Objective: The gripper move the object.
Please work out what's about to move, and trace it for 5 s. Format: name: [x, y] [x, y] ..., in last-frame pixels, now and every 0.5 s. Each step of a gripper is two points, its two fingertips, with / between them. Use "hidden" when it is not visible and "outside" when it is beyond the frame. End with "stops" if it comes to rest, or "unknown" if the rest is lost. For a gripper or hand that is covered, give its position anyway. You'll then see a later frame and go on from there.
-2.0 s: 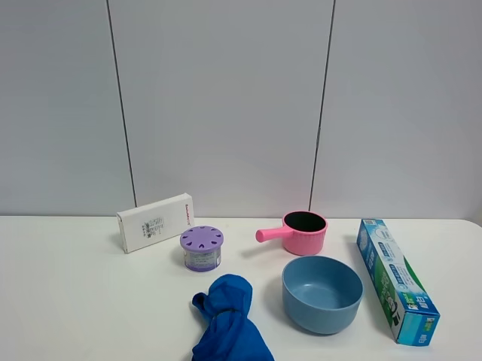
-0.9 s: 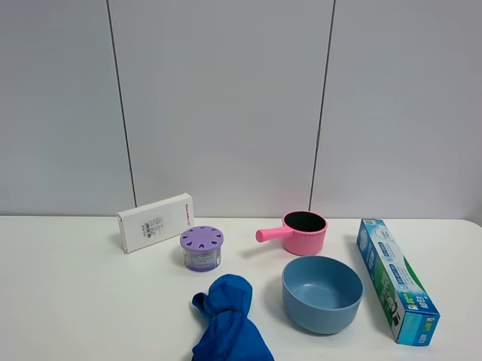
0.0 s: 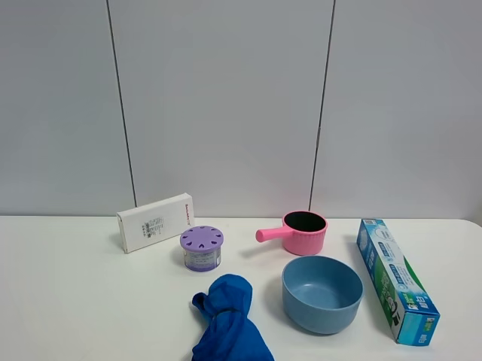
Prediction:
black robot gripper: outside [10, 77]/[8, 74] [104, 65]/[101, 63] [202, 148]/[199, 145] [217, 219]/[212, 215] [220, 228]/[205, 218] [219, 238]/[203, 227] [219, 249]/[201, 236] [218, 256]/[200, 241] [222, 261]/[201, 244] [223, 264]/[200, 246]

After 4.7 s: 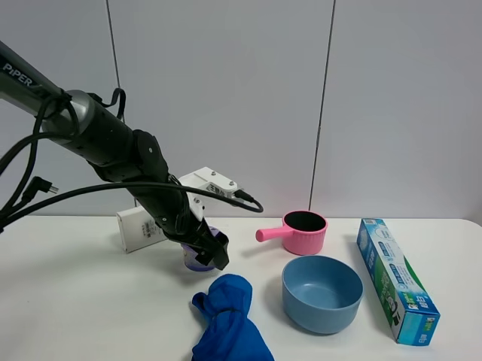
purple-lidded air freshener jar: [202, 248] [202, 250] [201, 244] [183, 226] [133, 231] [111, 263] [134, 287] [132, 290] [133, 288] [142, 295] [150, 305]
black robot gripper: [224, 266]/[203, 247] [223, 262]/[198, 245] [222, 250]/[192, 236] [208, 226]/[170, 217] [161, 229]/[115, 223] [141, 261]/[90, 253] [162, 287]/[122, 275] [160, 295]/[123, 280] [160, 296]/[125, 280] [168, 305]/[134, 288] [175, 317]/[142, 298]

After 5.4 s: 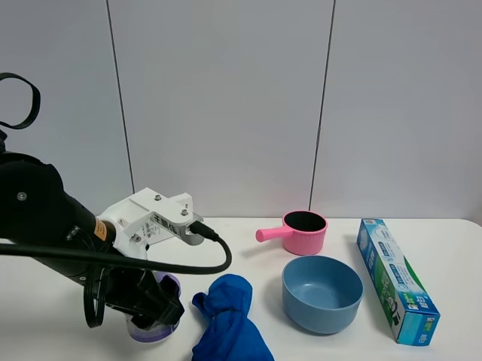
purple-lidded air freshener jar: [152, 308] [149, 314] [150, 323] stops
black robot gripper: [176, 320]/[143, 301] [174, 326]/[141, 306] [183, 326]/[145, 305] [191, 295]/[155, 281] [197, 274]/[163, 265] outside outside outside outside outside outside

